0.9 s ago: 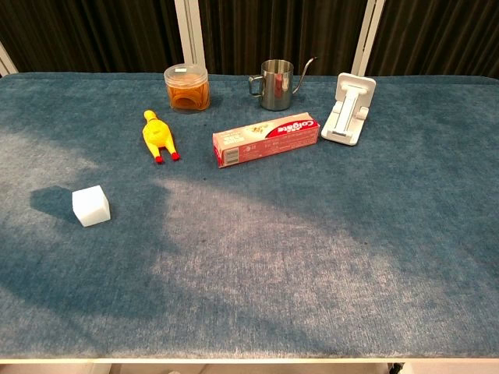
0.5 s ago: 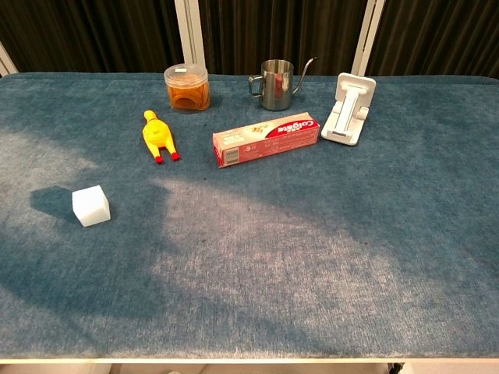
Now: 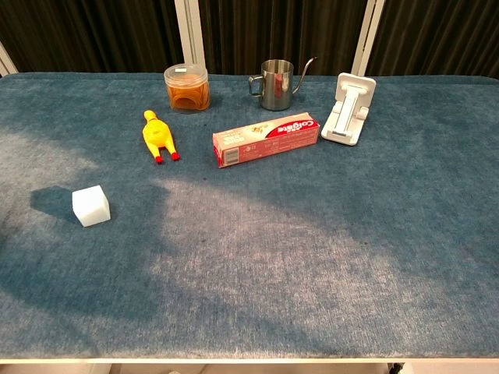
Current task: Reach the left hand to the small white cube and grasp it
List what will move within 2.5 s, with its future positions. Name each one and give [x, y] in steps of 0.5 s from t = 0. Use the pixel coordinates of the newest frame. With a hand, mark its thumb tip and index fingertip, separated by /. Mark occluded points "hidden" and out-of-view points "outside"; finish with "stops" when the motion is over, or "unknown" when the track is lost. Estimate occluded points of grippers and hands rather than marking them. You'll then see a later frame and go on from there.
small white cube: [91, 206] [91, 206] [91, 206] [91, 206] [88, 207] [80, 205]
left robot hand: outside [12, 208]/[38, 134] [74, 233]/[99, 164] [84, 235]/[109, 176] [84, 228]/[103, 194] [80, 222]/[96, 194]

